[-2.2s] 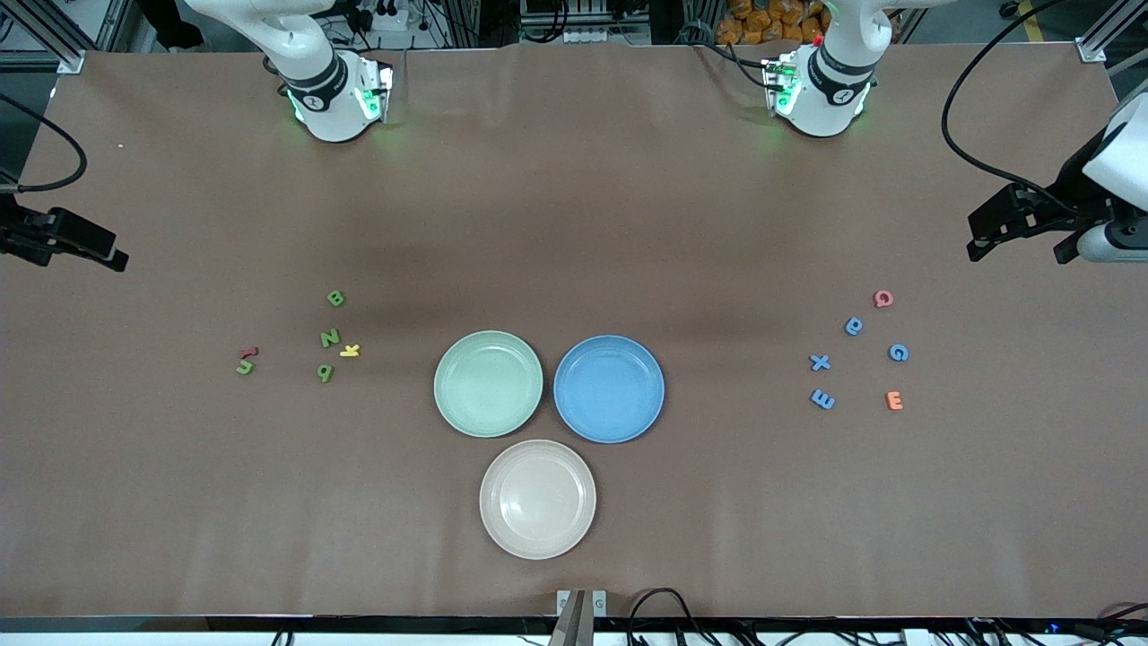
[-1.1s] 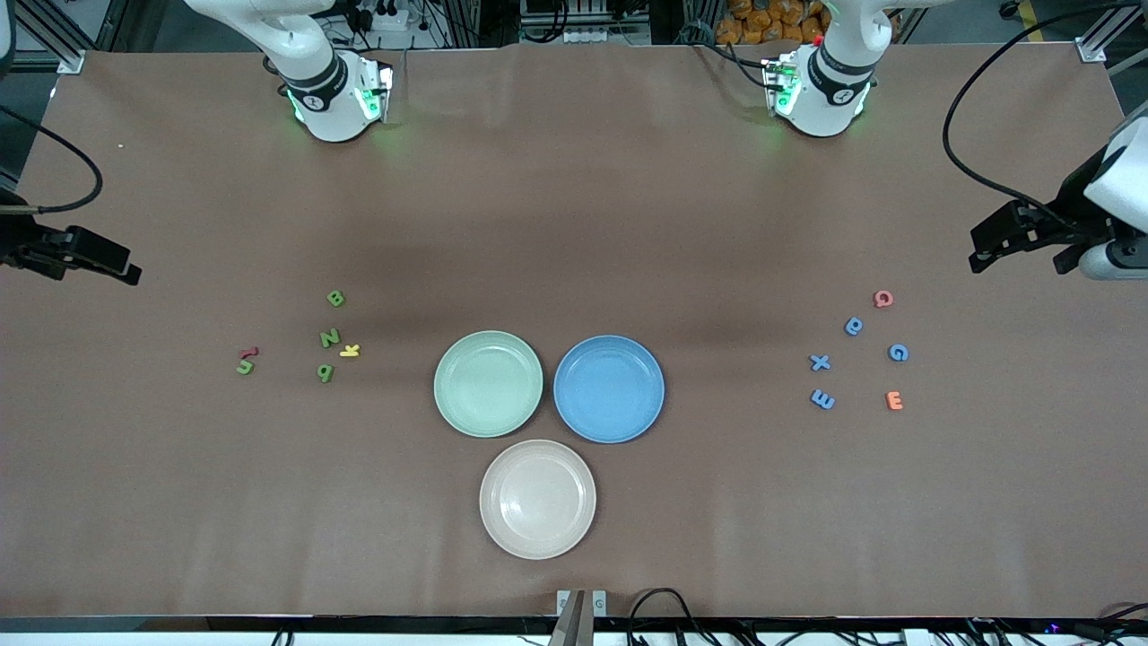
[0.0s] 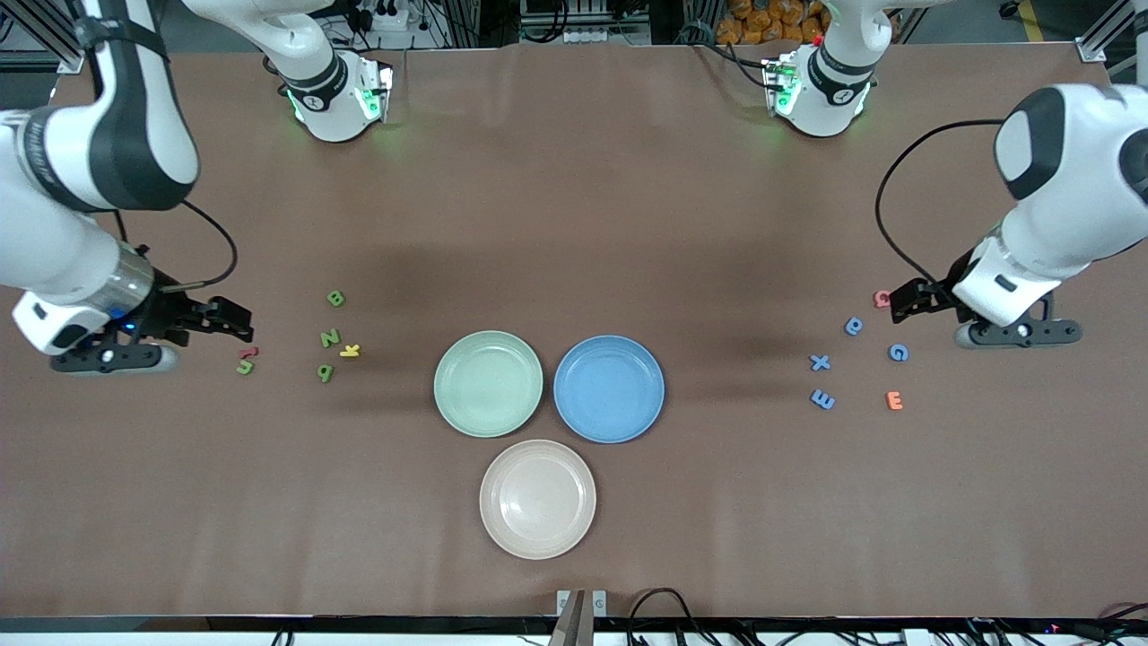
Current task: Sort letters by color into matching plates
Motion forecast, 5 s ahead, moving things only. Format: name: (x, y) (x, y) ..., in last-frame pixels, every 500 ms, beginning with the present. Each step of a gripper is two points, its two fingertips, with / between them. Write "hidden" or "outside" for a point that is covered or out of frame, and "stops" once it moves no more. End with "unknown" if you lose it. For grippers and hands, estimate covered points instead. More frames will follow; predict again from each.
robot's left gripper: (897, 319)/(957, 318) (877, 345)/(930, 337) (875, 355)/(930, 350) (869, 359)/(921, 358) (880, 356)/(930, 358) (869, 354)/(916, 358) (880, 351)/(927, 355) (892, 355)/(917, 357) (892, 359)/(910, 361) (872, 372)/(891, 373) (819, 373)/(838, 372)
robot's right gripper: (189, 340)/(248, 336) (252, 344)/(305, 336) (271, 344)/(320, 331) (282, 355)/(328, 336) (299, 354)/(341, 333) (304, 348)/(345, 325) (307, 347)/(343, 327) (315, 348)/(342, 331) (321, 346)/(335, 337) (327, 343)/(341, 334) (346, 344)/(362, 336)

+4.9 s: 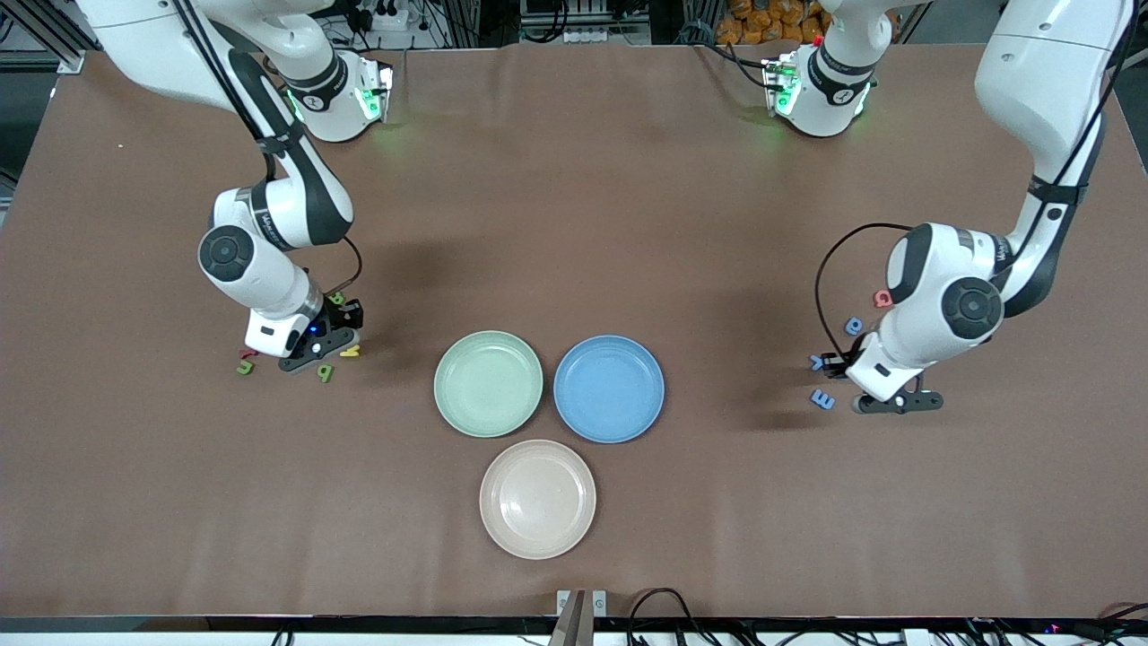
robot's left gripper: (832, 374)/(851, 373) (760, 362)/(777, 359) (688, 344)/(705, 338) (640, 352)/(656, 344) (624, 363)/(638, 353) (625, 379)/(662, 356) (670, 382)/(715, 365) (715, 365)/(763, 355) (755, 351)/(804, 349) (778, 340)/(826, 348) (809, 323)/(855, 339)
robot's right gripper: (338, 344)/(353, 336) (383, 343)/(399, 337) (439, 344)/(455, 339) (475, 348)/(492, 345) (440, 353)/(485, 340) (401, 356)/(442, 332) (363, 332)/(400, 302) (341, 313)/(376, 282) (317, 313)/(351, 281) stops

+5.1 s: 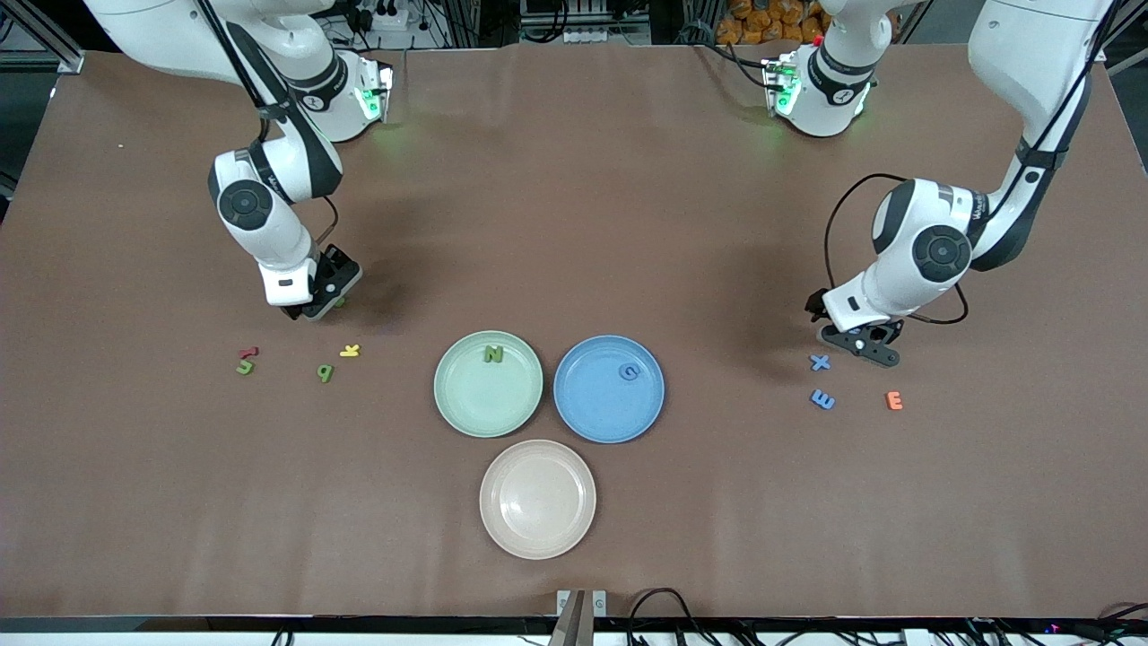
green letter B: (335, 298) hidden hidden hidden hidden hidden hidden hidden hidden (471, 370) (477, 373)
robot's left gripper: (815, 320)/(861, 338) (844, 316)/(886, 342) (836, 322)/(876, 347) (840, 322)/(881, 347) (843, 323)/(877, 344) (852, 329)/(864, 335) (837, 330)/(849, 336) (817, 337)/(830, 341) (775, 344)/(789, 346) (734, 351)/(748, 351) (680, 347)/(694, 346)
robot's right gripper: (310, 313)/(342, 280) (314, 315)/(345, 283) (321, 315)/(346, 288) (328, 310)/(337, 300) (326, 310)/(336, 301) (340, 316)/(351, 308) (363, 320)/(377, 314) (392, 343)/(406, 340) (432, 367)/(446, 365) (462, 372)/(477, 371) (447, 375)/(489, 374)

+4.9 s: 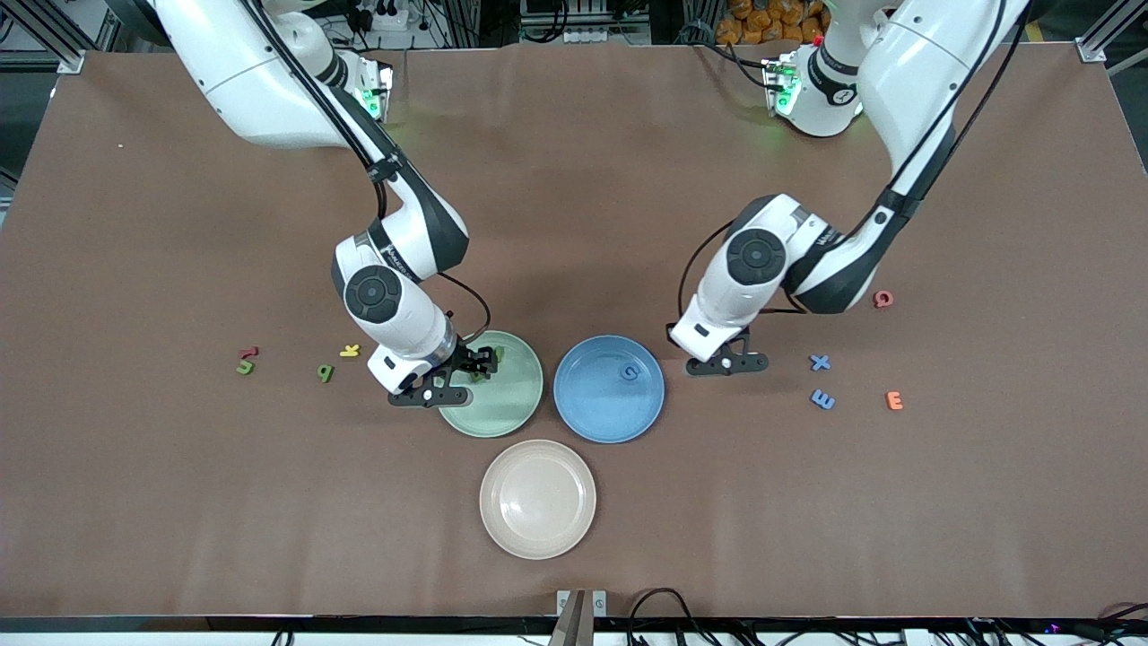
robot's left gripper: (690, 348)/(704, 347) (654, 341)/(668, 339) (632, 341)/(646, 338) (625, 353)/(669, 341) (675, 366)/(722, 356) (733, 375)/(782, 368) (775, 375)/(824, 371) (796, 364)/(843, 363) (793, 355)/(840, 354) (791, 355)/(837, 354) (799, 359)/(845, 360)
robot's right gripper: (451, 375)/(487, 373) (405, 387)/(454, 388) (321, 403)/(369, 411) (274, 395)/(319, 408) (284, 380)/(326, 393) (290, 367)/(331, 379) (301, 365)/(335, 374) (308, 368)/(330, 373) (312, 369)/(325, 372) (317, 368)/(329, 371) (322, 372)/(335, 375)

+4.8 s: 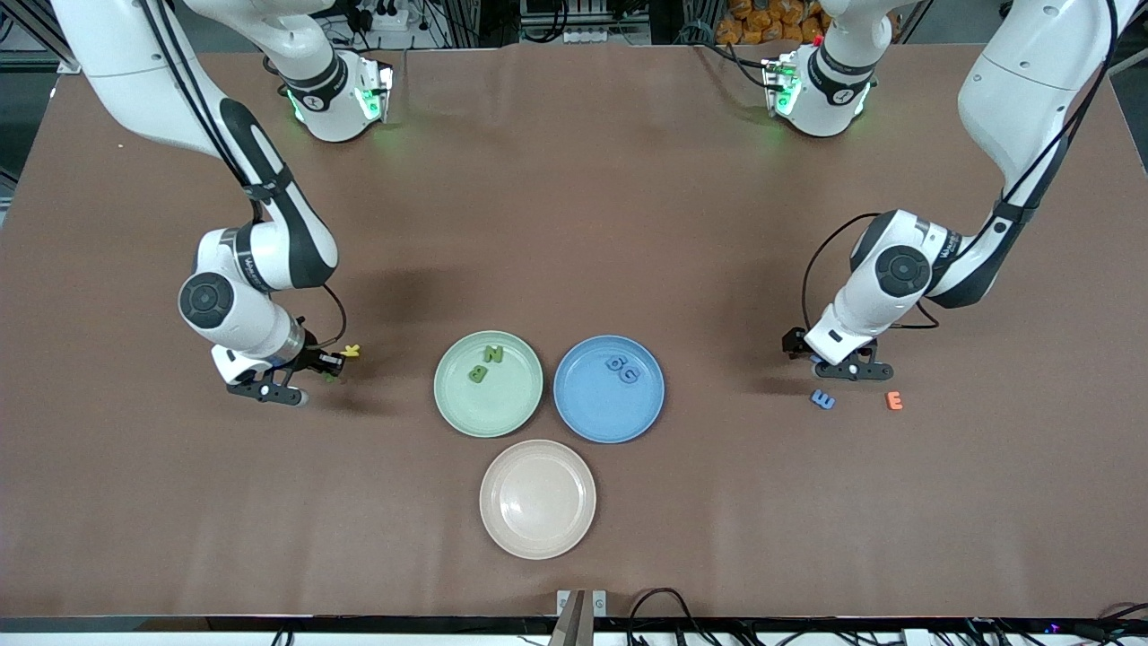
green letter P: (332, 371) (367, 369) (402, 367) (433, 369) (462, 373) (492, 377) (502, 379) stops
blue letter X: (820, 362) hidden hidden hidden hidden hidden hidden hidden hidden hidden (626, 359)
robot's left gripper: (793, 355)/(839, 356) (798, 365)/(844, 367) (802, 368)/(836, 369) (812, 369)/(830, 370) (797, 369)/(815, 369) (757, 370)/(774, 367) (680, 360)/(697, 356) (630, 351)/(646, 346) (603, 342)/(619, 337) (603, 348)/(622, 341) (626, 366)/(670, 350)
robot's right gripper: (323, 369)/(336, 371) (337, 377)/(350, 379) (386, 369)/(399, 370) (440, 365)/(454, 365) (468, 372)/(489, 371) (427, 380)/(475, 376) (373, 390)/(422, 378) (309, 396)/(356, 376) (270, 382)/(314, 361) (246, 377)/(290, 355) (221, 376)/(265, 355)

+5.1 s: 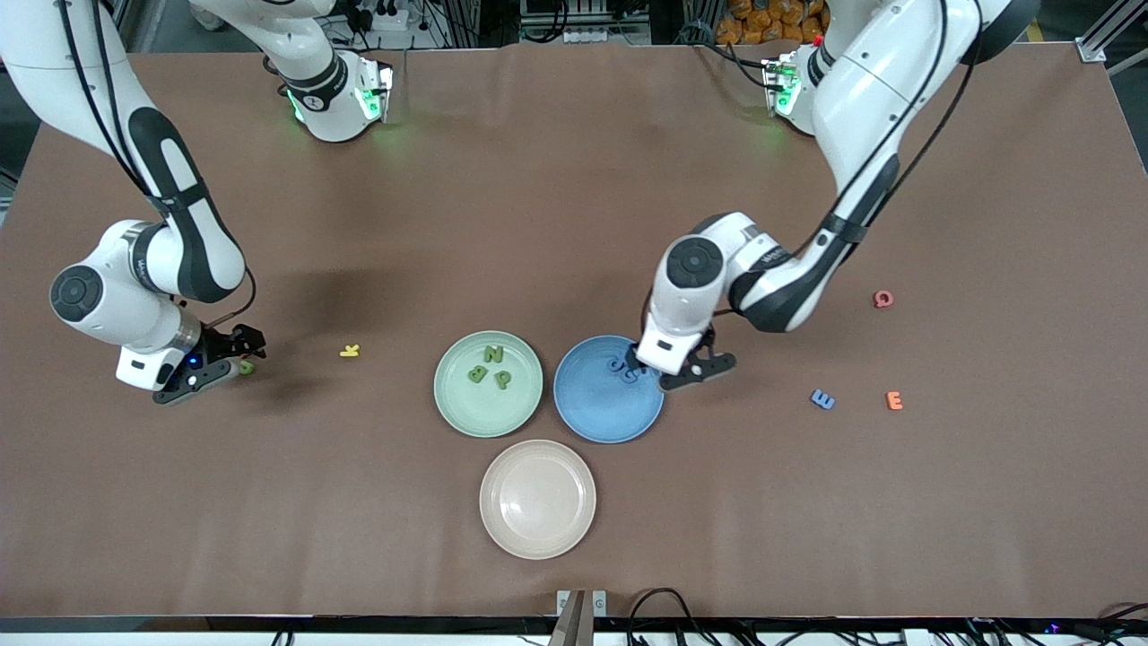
robot's left gripper: (642, 369)/(686, 353) (709, 388)/(754, 371) (760, 412)/(794, 380) (793, 425)/(820, 388) (794, 419)/(819, 383) (808, 419)/(834, 383) (812, 417)/(837, 382) (810, 417)/(836, 382) (812, 419)/(837, 384) (816, 415)/(831, 395) (819, 410)/(827, 400)
robot's right gripper: (217, 376)/(262, 355) (218, 380)/(262, 359) (221, 380)/(263, 359) (221, 378)/(254, 361) (225, 377)/(252, 363) (228, 377)/(248, 366) (231, 377)/(245, 369) (232, 377)/(244, 370) (247, 382)/(260, 377) (306, 389)/(319, 386) (385, 381)/(398, 380)

